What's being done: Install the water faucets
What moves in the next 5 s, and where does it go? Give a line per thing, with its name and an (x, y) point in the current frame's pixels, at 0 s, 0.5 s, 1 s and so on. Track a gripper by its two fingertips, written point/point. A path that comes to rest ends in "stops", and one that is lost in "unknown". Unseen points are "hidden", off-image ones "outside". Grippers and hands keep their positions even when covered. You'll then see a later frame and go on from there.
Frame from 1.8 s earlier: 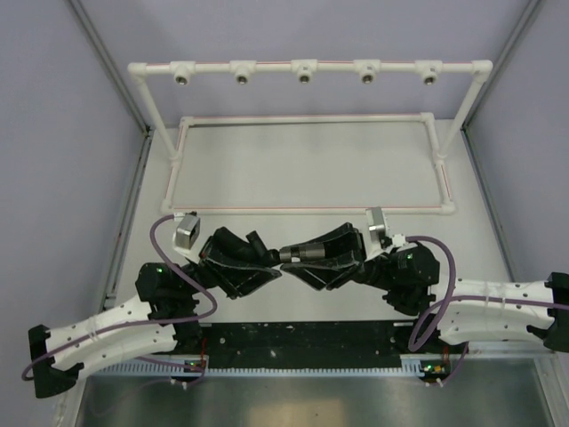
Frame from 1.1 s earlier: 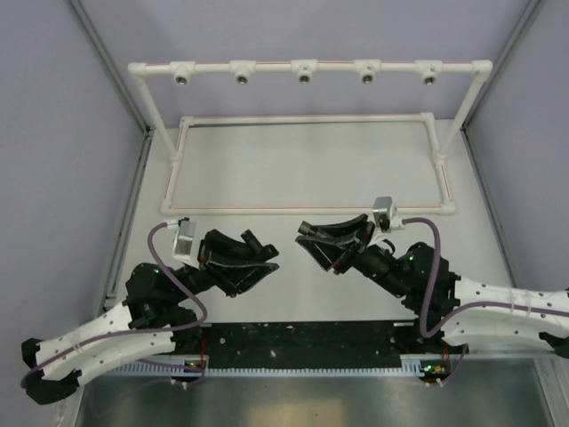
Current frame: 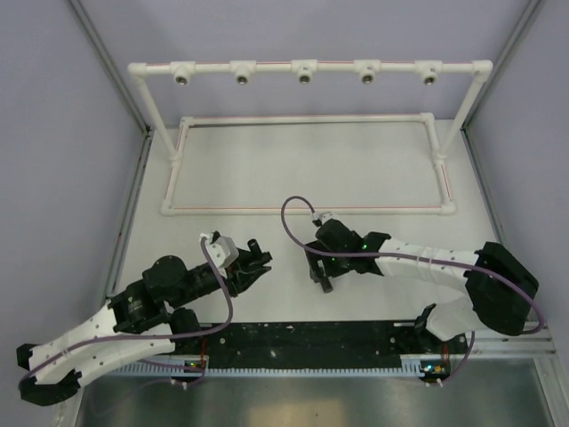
black faucet body: (254, 256) (257, 257) (260, 255) (263, 253) (264, 252) (264, 251) (264, 250) (265, 253) (272, 254) (277, 255) (278, 256)
robot's left gripper: (265, 256)/(270, 265) (264, 251)/(269, 262) (265, 246)/(270, 257) (271, 245)/(275, 256) (273, 243)/(277, 254) (272, 242)/(276, 254) (272, 242)/(276, 253) (275, 245)/(279, 256) (282, 248)/(286, 260) (286, 251)/(290, 262) (288, 253)/(292, 264)
robot's right gripper: (312, 275)/(336, 266) (296, 225)/(310, 223) (278, 231)/(290, 235) (269, 245)/(281, 247) (269, 246)/(280, 248) (269, 245)/(279, 248) (271, 247)/(277, 249) (274, 252)/(280, 250) (280, 260)/(285, 251) stops

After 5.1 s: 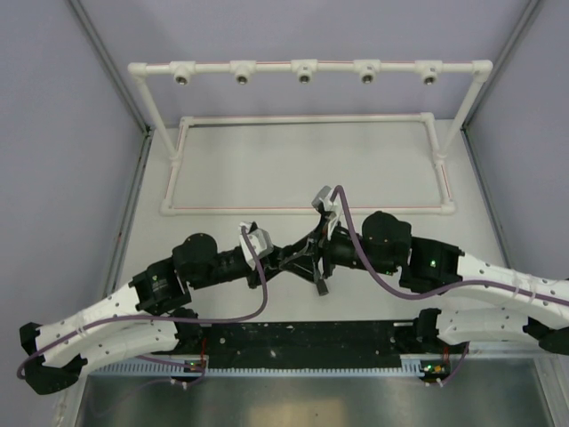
black faucet body: (278, 256) (276, 254) (273, 262) (277, 278) (283, 285) (284, 286) (281, 286) (280, 285) (268, 278) (234, 260) (226, 254)
robot's left gripper: (288, 254)/(292, 265) (291, 252)/(295, 262) (290, 257)/(294, 268) (297, 280)/(297, 292) (304, 287)/(303, 299) (304, 292)/(302, 304) (299, 291)/(298, 303) (297, 292)/(297, 304) (281, 275)/(284, 285) (241, 248)/(248, 255) (241, 249)/(248, 256)
robot's right gripper: (280, 264)/(288, 250) (282, 261)/(290, 246) (288, 257)/(300, 235) (296, 282)/(300, 251) (298, 290)/(296, 266) (289, 291)/(288, 283) (286, 291)/(284, 281) (286, 293)/(284, 284) (301, 258)/(309, 237) (314, 264)/(328, 258) (312, 279)/(329, 274)

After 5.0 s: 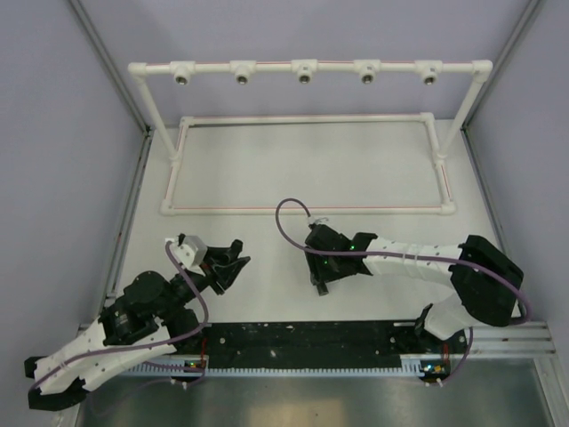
black faucet body: (226, 254) (227, 255) (208, 255) (199, 257) (191, 256) (196, 255) (202, 255) (203, 255) (201, 255) stops
dark metal cylindrical faucet fitting: (321, 282) (321, 282) hidden hidden (311, 270) (311, 270) (311, 270) (311, 270) (311, 268) stops
robot's left gripper: (241, 249)/(248, 256) (242, 250)/(249, 257) (227, 249)/(234, 256) (218, 250)/(225, 258) (213, 248)/(220, 256) (218, 247)/(224, 255) (222, 248)/(229, 256) (223, 247)/(230, 255) (222, 247)/(229, 255) stops
robot's right gripper: (313, 280)/(329, 275) (317, 284)/(321, 283) (315, 273)/(317, 268) (313, 275)/(308, 264) (283, 239)/(293, 222) (281, 249)/(306, 263) (292, 250)/(310, 274) (301, 256)/(318, 279) (310, 268)/(312, 271) (308, 263)/(313, 263) (301, 266)/(315, 262)

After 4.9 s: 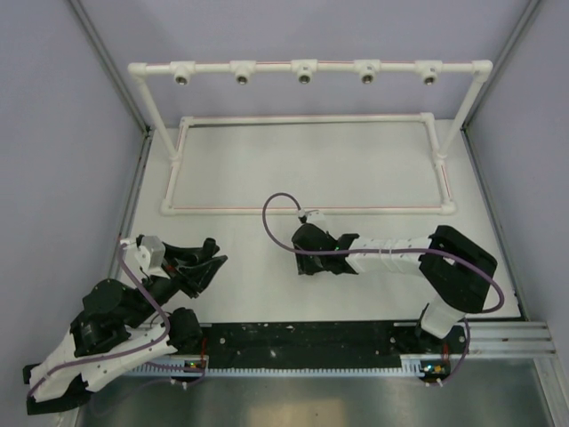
black faucet body: (197, 254) (196, 255) (196, 255) (198, 255) (201, 253) (214, 242) (228, 232) (239, 225) (251, 221) (254, 222) (249, 228)
dark metal cylindrical faucet fitting: (310, 264) (309, 264) hidden hidden hidden hidden (292, 218) (283, 236) (274, 239) (280, 230) (297, 211)
robot's left gripper: (218, 248)/(225, 255) (216, 248)/(223, 255) (217, 249)/(223, 256) (217, 249)/(223, 256) (220, 246)/(227, 253) (256, 238)/(263, 246) (250, 225)/(257, 233) (261, 217)/(270, 222) (268, 215)/(277, 220) (269, 213)/(278, 218) (263, 218)/(271, 224)
robot's right gripper: (300, 266)/(316, 262) (302, 265)/(315, 263) (306, 270)/(319, 269) (314, 270)/(317, 269) (317, 237)/(321, 237) (305, 200)/(307, 199) (289, 226)/(292, 224) (279, 249)/(281, 246) (269, 252)/(272, 249) (266, 249)/(268, 246) (287, 235)/(289, 233)

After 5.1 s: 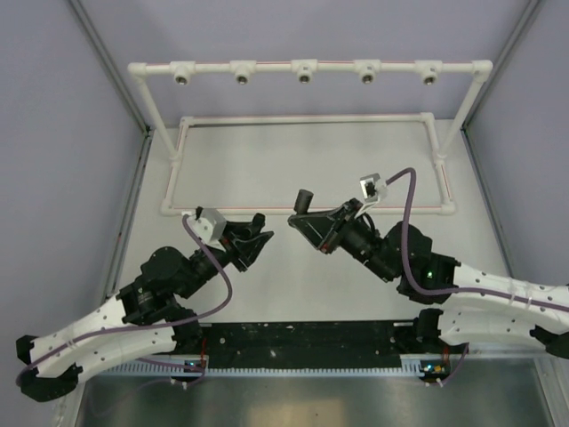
black faucet body: (248, 230) (265, 240) (261, 242) (255, 244) (256, 243) (257, 242) (272, 239) (284, 232) (289, 229) stops
dark metal cylindrical faucet fitting: (301, 206) (304, 178) (325, 177) (352, 177) (354, 181) (356, 186) (338, 191) (321, 197) (313, 199) stops
robot's left gripper: (264, 223)/(272, 231) (279, 236)/(285, 245) (282, 240)/(287, 249) (266, 240)/(273, 248) (268, 240)/(275, 248) (270, 240)/(277, 248) (291, 236)/(297, 245) (299, 230)/(306, 238) stops
robot's right gripper: (292, 216)/(295, 215) (292, 187)/(295, 188) (302, 189)/(305, 190) (345, 182)/(347, 183) (347, 186)/(350, 187) (346, 192)/(349, 193) (321, 200)/(324, 201) (306, 206)/(308, 207) stops

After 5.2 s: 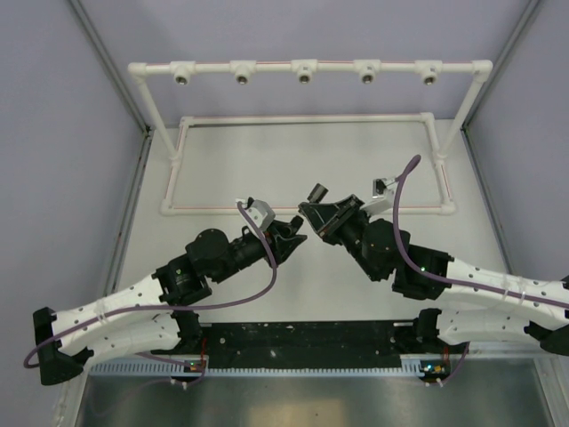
black faucet body: (288, 229) (288, 229) (288, 229) (287, 227) (285, 228) (281, 233) (279, 240) (276, 248) (275, 259) (272, 256) (269, 251)
dark metal cylindrical faucet fitting: (314, 197) (312, 199) (310, 200) (309, 199) (306, 199) (302, 202) (301, 210) (301, 221) (302, 237) (304, 253) (305, 262)
robot's left gripper: (298, 227)/(305, 235) (298, 226)/(305, 234) (297, 225)/(304, 233) (297, 224)/(305, 230) (294, 224)/(301, 230) (297, 228)/(303, 234) (300, 233)/(304, 241) (303, 243)/(304, 253) (307, 259)/(305, 270) (306, 265)/(303, 277) (298, 244)/(296, 256)
robot's right gripper: (304, 206)/(306, 207) (301, 209)/(304, 210) (300, 210)/(303, 211) (301, 208)/(304, 209) (294, 209)/(297, 209) (291, 212)/(294, 211) (291, 219)/(293, 217) (290, 231)/(291, 227) (291, 249)/(291, 243) (290, 266)/(289, 249) (288, 249)/(289, 240)

